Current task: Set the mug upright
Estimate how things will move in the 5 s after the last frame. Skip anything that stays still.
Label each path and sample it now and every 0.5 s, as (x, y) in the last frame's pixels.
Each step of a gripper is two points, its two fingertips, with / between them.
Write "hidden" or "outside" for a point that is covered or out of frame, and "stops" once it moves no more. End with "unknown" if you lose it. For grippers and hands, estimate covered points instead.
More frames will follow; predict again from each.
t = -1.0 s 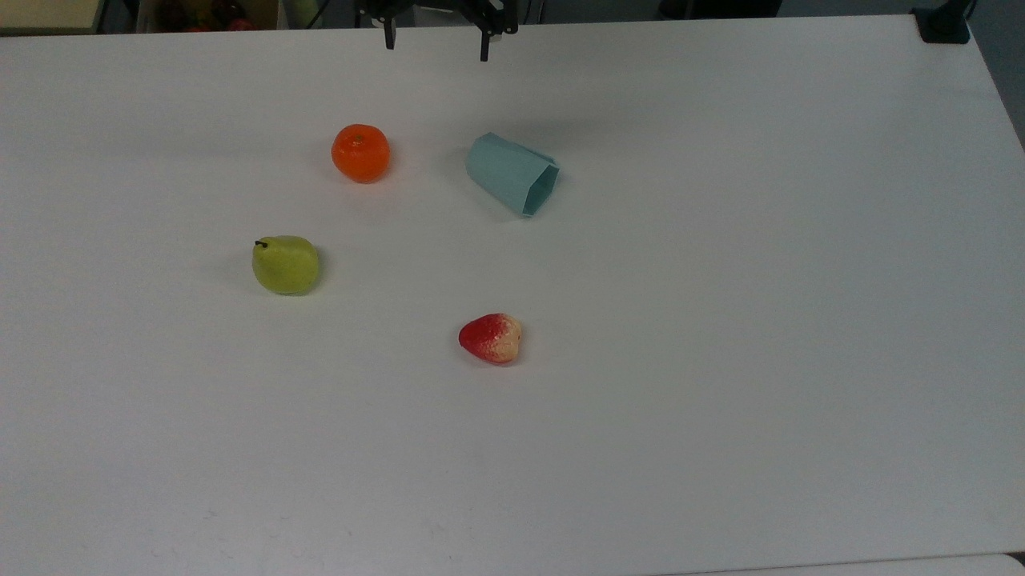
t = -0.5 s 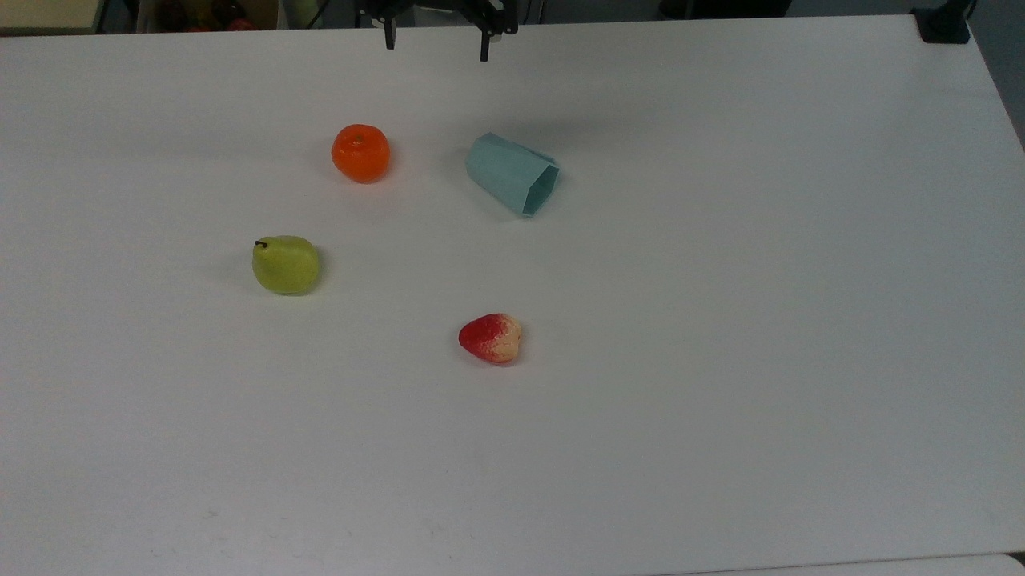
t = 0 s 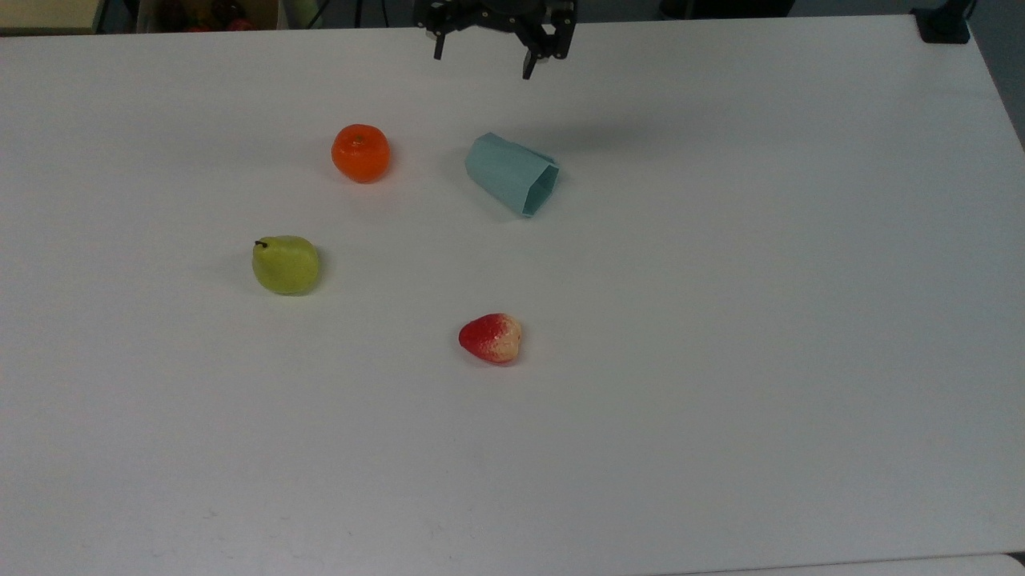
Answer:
teal faceted mug: (512, 173) (512, 173) (512, 173) (511, 171) (512, 153) (503, 136) (511, 147) (541, 175) (554, 198) stops
gripper: (440, 53)/(520, 71) (483, 125)/(547, 158) (496, 149)/(545, 185) (488, 145)/(526, 175) (488, 146)/(503, 156) (485, 129)/(491, 131) (494, 139)/(496, 139) (516, 170)/(519, 170) (535, 205)/(538, 204) (502, 215)/(542, 193) (431, 161)/(508, 155)

